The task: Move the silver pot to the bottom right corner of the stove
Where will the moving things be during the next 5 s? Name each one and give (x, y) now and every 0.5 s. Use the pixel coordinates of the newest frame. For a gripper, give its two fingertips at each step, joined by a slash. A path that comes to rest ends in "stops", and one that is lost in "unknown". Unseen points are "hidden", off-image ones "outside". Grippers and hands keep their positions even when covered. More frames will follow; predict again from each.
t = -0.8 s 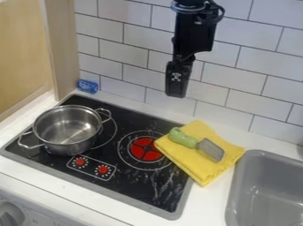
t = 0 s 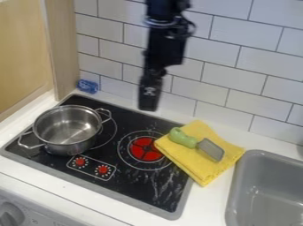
silver pot: (67, 130) (67, 130) (67, 130) (67, 130) (67, 130) (67, 130) (66, 132) (64, 134) (62, 121) (66, 104) (103, 103)
black robot gripper: (148, 111)/(151, 100) (111, 118)/(114, 105) (83, 135)/(85, 118) (70, 151)/(72, 130) (71, 159)/(72, 137) (72, 165)/(74, 142) (72, 162)/(74, 147) (72, 157)/(73, 150) (71, 143)/(71, 138) (74, 127)/(75, 122) (108, 129)/(108, 124)

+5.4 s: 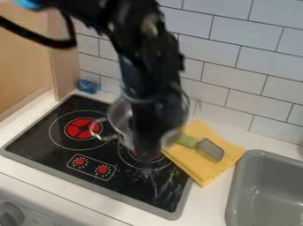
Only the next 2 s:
silver pot: (146, 122) (157, 153) (163, 175) (162, 178) (162, 179)
black robot gripper: (146, 151)/(146, 146) (155, 184)/(155, 179) (159, 207)/(160, 201) (156, 216)/(159, 200) (154, 221)/(159, 196)

